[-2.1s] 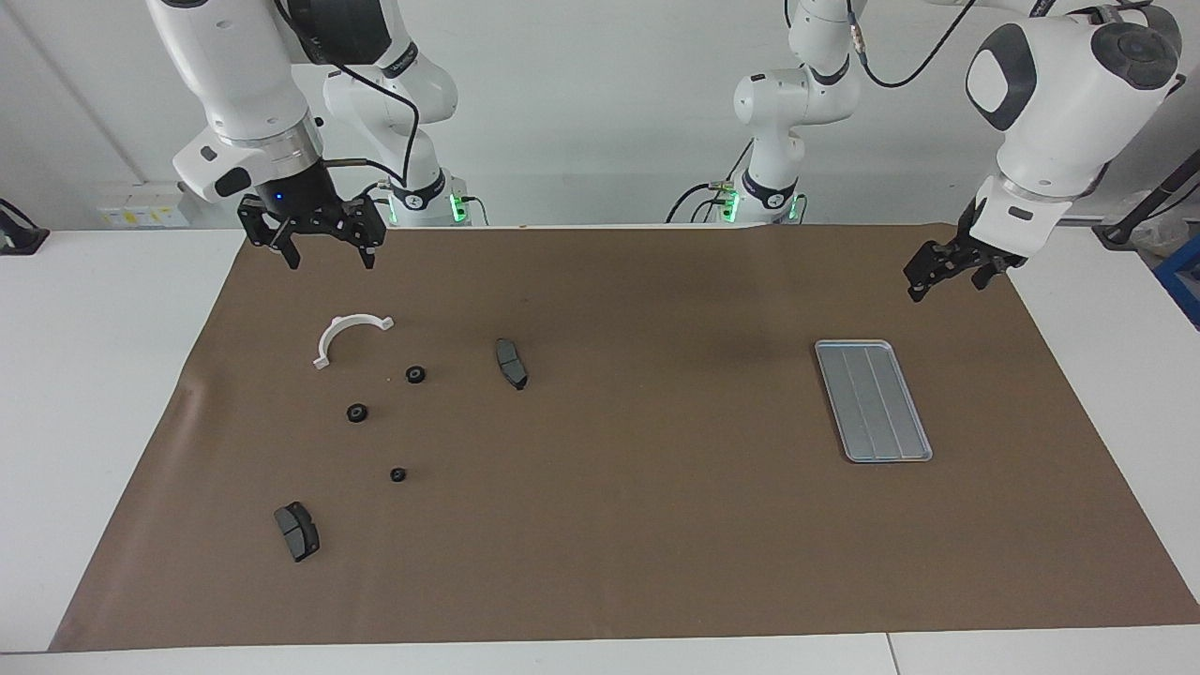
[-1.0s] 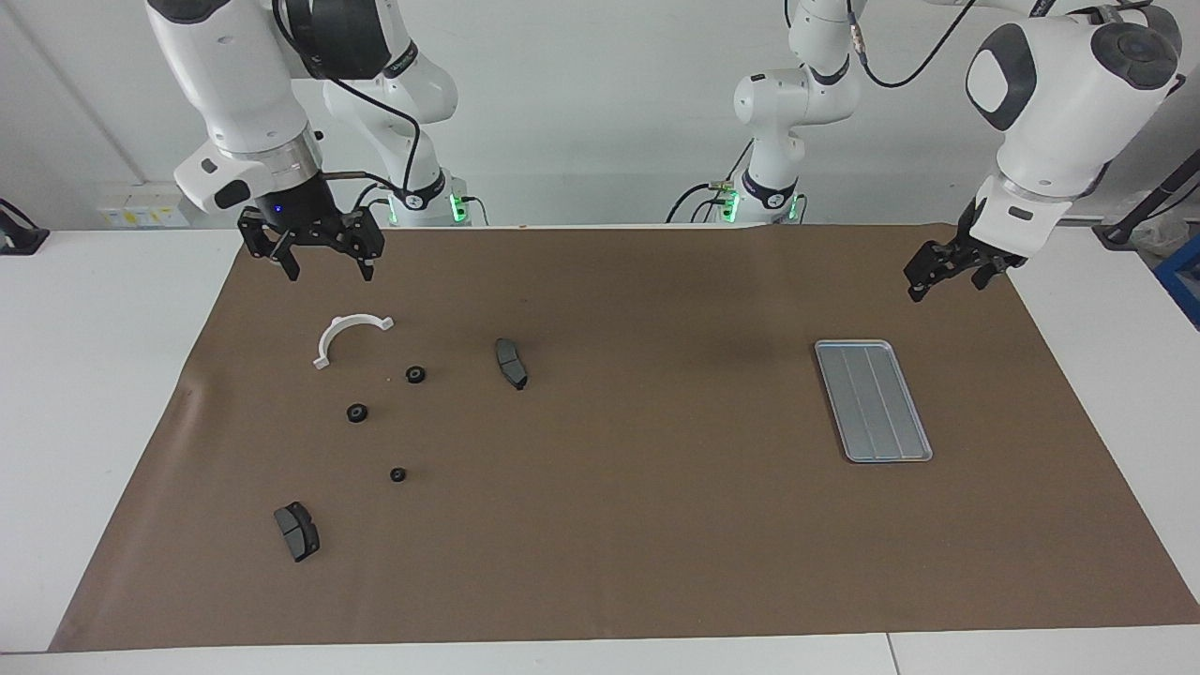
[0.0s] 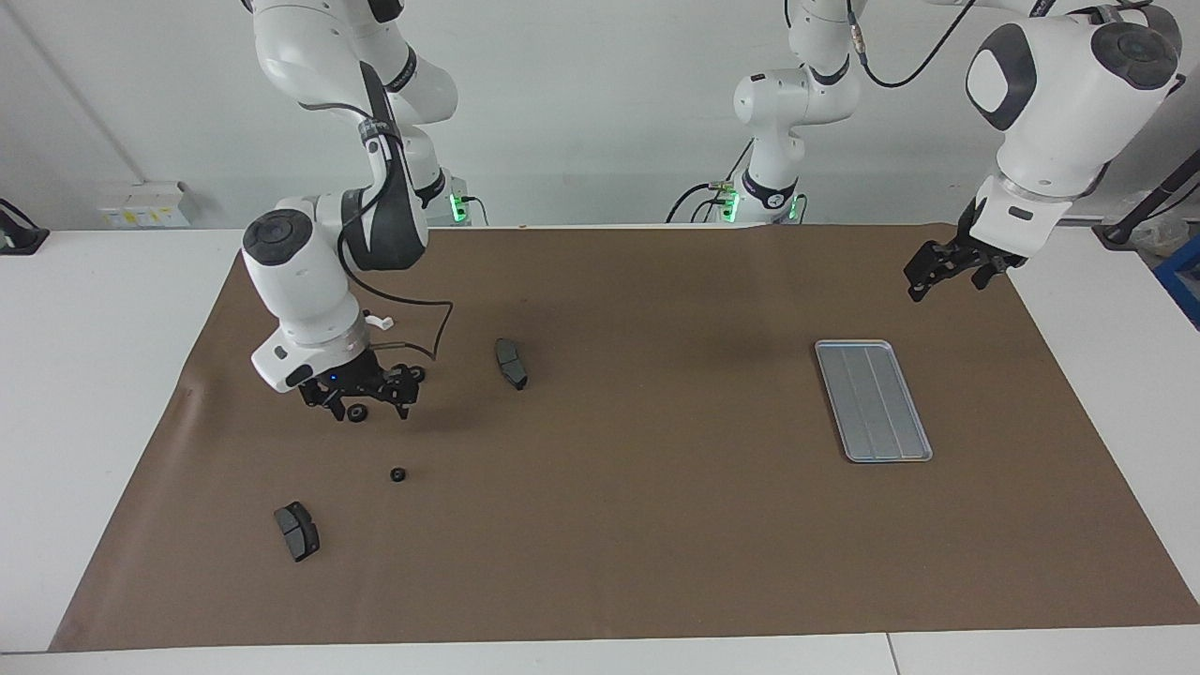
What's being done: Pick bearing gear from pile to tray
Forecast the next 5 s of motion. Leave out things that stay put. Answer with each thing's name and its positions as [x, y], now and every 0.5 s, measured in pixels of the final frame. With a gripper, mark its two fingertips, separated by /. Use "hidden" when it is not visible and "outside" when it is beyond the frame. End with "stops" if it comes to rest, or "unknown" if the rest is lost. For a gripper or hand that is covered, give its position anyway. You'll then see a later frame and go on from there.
small black bearing gear: [397, 474] [397, 474] [397, 474] [397, 474] [397, 474] [429, 453] [518, 420] [598, 391] [628, 380] stops
robot's left gripper: [919, 295]/[979, 283] [919, 295]/[979, 283] [919, 295]/[979, 283] [919, 295]/[979, 283] [919, 295]/[979, 283] [919, 295]/[979, 283] [919, 295]/[979, 283] [920, 295]/[979, 283] [920, 295]/[979, 283] [920, 305]/[982, 294] [835, 346]/[895, 342]
robot's right gripper: [344, 416]/[402, 415] [359, 454]/[415, 451] [368, 471]/[423, 467] [377, 476]/[419, 473] [392, 478]/[406, 477] [416, 462]/[430, 461] [509, 426]/[523, 426] [601, 395]/[614, 394] [615, 382]/[640, 381] [573, 387]/[626, 386] [487, 401]/[542, 402]

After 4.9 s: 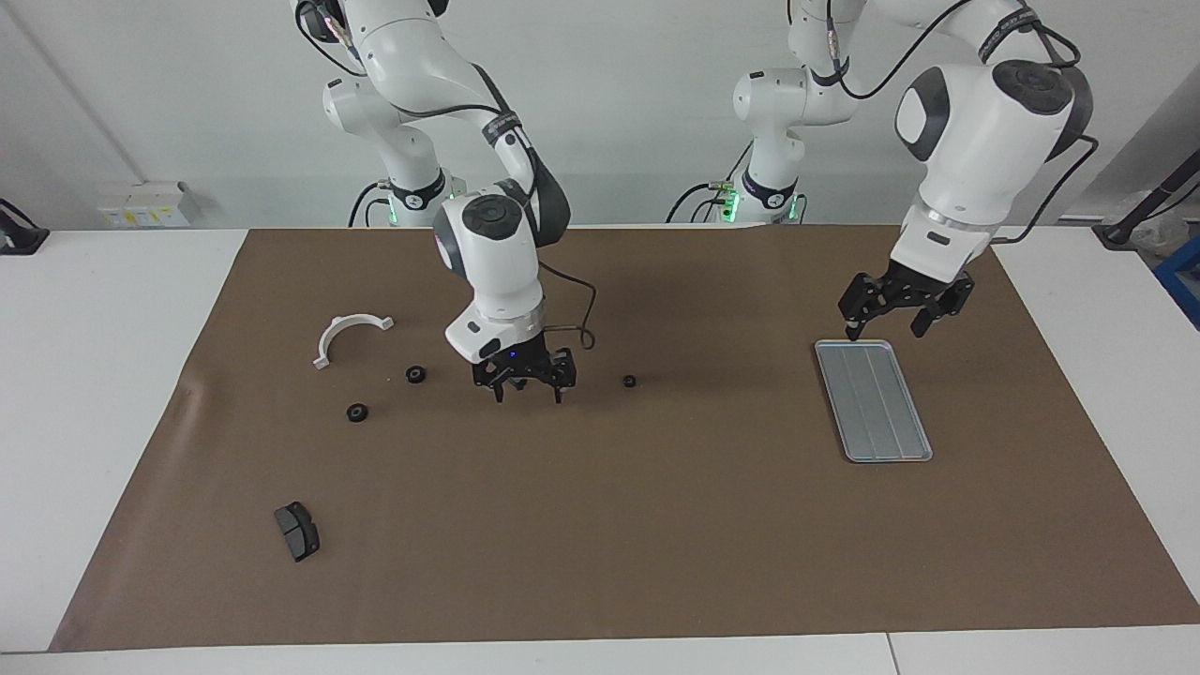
small black bearing gear: [630, 381] [630, 381] [630, 381] [630, 381] [630, 381] [630, 381] [630, 381] [627, 381] [653, 394] [783, 421] [890, 429]
black bearing gear: [414, 375] hidden [414, 375] [414, 375] [414, 375] [414, 375] [416, 376] [440, 386] [484, 384] [546, 378] [614, 375]
robot's left gripper: [856, 336]/[917, 332] [730, 381]/[785, 377] [634, 392]/[684, 385] [602, 377]/[651, 371] [601, 380]/[646, 375] [603, 384]/[640, 380] [609, 385]/[637, 382] [616, 384]/[629, 383] [623, 388]/[635, 387] [791, 436]/[803, 433] [892, 432]/[905, 429]
robot's right gripper: [502, 399]/[556, 400] [414, 410]/[468, 409] [392, 395]/[444, 393] [392, 382]/[442, 379] [397, 382]/[435, 378] [401, 378]/[433, 375] [409, 382]/[427, 380] [427, 392]/[446, 390] [482, 388]/[501, 386] [524, 384]/[543, 382] [606, 380]/[624, 379]

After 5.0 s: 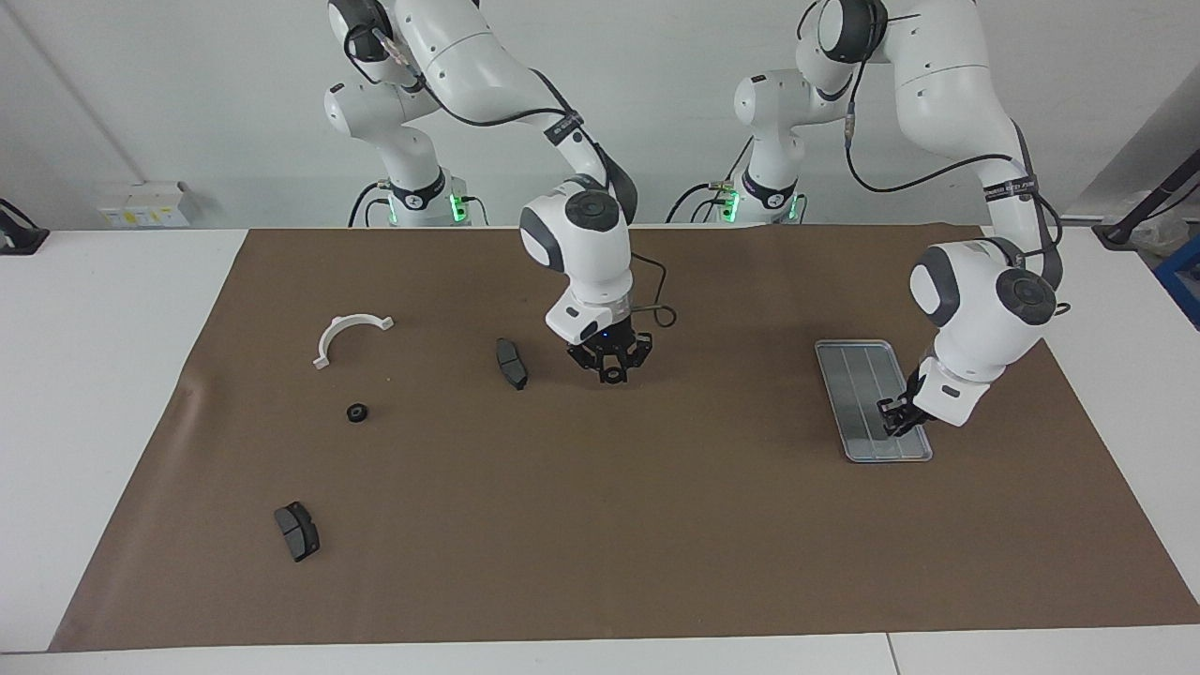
black bearing gear: [613, 375] [635, 379] [634, 384] [634, 384] [634, 384] [634, 384] [634, 384] [634, 384] [635, 387] [704, 416] [827, 425]
black bearing gear: [356, 412] [356, 412] [356, 412] [356, 412] [356, 412] [356, 412] [356, 412] [356, 412] [364, 414] [409, 414] [494, 402]
robot's left gripper: [892, 432]/[904, 429] [883, 433]/[912, 428] [862, 440]/[895, 436] [730, 439]/[764, 432] [638, 411]/[672, 405] [619, 403]/[652, 399] [617, 398]/[649, 395] [620, 397]/[646, 394] [625, 397]/[642, 396] [678, 423]/[694, 419] [839, 437]/[856, 433]
robot's right gripper: [604, 380]/[623, 379] [627, 384]/[645, 384] [611, 381]/[657, 381] [534, 405]/[588, 410] [432, 417]/[487, 420] [356, 417]/[411, 417] [332, 412]/[385, 409] [330, 414]/[377, 410] [351, 416]/[371, 414] [398, 421]/[418, 419] [478, 409]/[498, 407]

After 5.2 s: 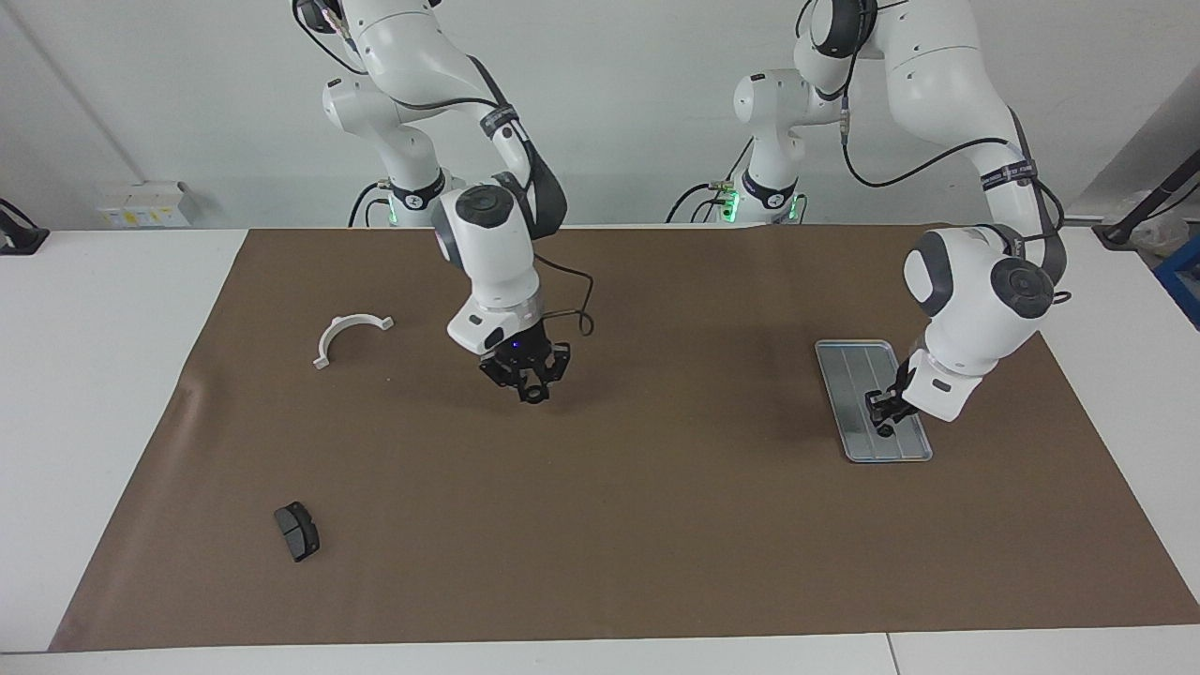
black bearing gear: [879, 420] [857, 385] [852, 382] [851, 381] [851, 381] [851, 381] [851, 381] [851, 381] [851, 381] [851, 381] hidden
black bearing gear: [534, 394] [611, 390] [623, 395] [628, 398] [628, 398] [628, 398] [628, 398] [628, 398] [628, 398] [638, 402] [756, 433]
robot's left gripper: [876, 424]/[894, 421] [858, 390]/[874, 387] [851, 395]/[875, 392] [810, 417]/[843, 410] [659, 407]/[693, 401] [612, 415]/[647, 411] [607, 408]/[641, 406] [609, 404]/[639, 402] [614, 403]/[637, 402] [623, 407]/[641, 405] [748, 444]/[767, 438]
robot's right gripper: [522, 399]/[542, 396] [601, 394]/[621, 393] [617, 398]/[639, 396] [590, 405]/[642, 403] [472, 408]/[530, 416] [355, 363]/[418, 372] [316, 302]/[381, 308] [301, 271]/[370, 272] stops

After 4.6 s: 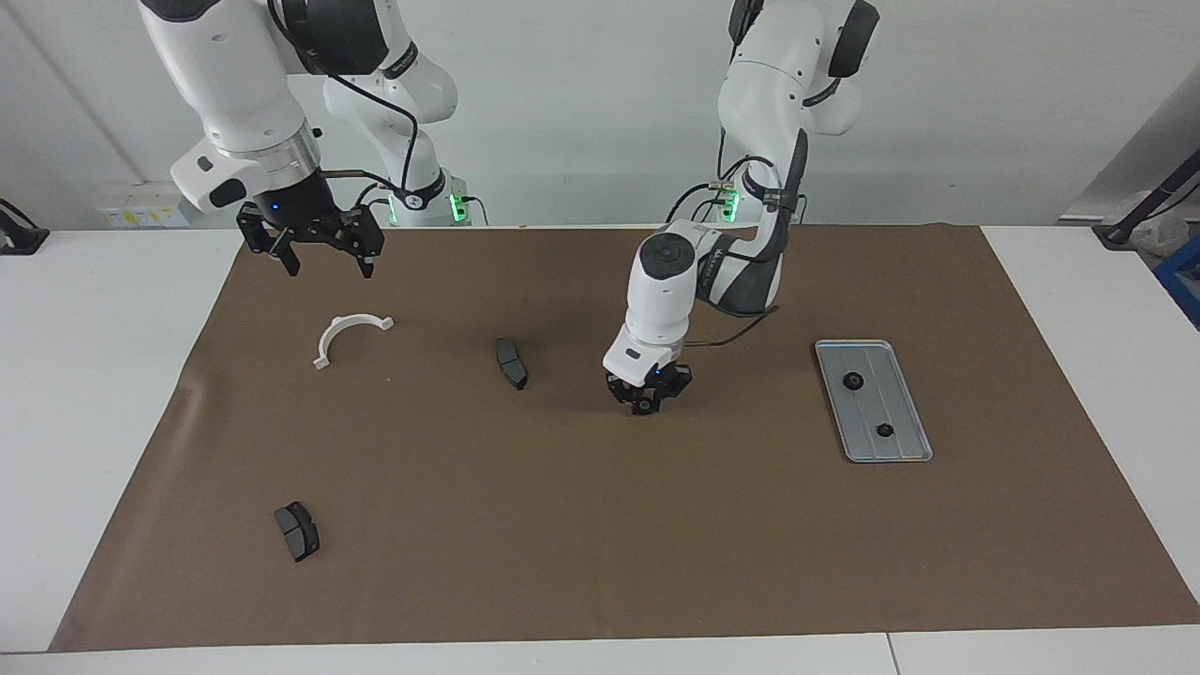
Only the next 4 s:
black bearing gear: [645, 405] [793, 442] [865, 415] [910, 390] [886, 385] stops
robot's left gripper: [638, 414]/[656, 411] [790, 449]/[809, 443] [900, 431]/[919, 427] [910, 393]/[928, 391] [876, 388]/[894, 386] [879, 390]/[916, 384] [912, 363]/[965, 357] [908, 303]/[966, 301] [909, 305]/[971, 303]

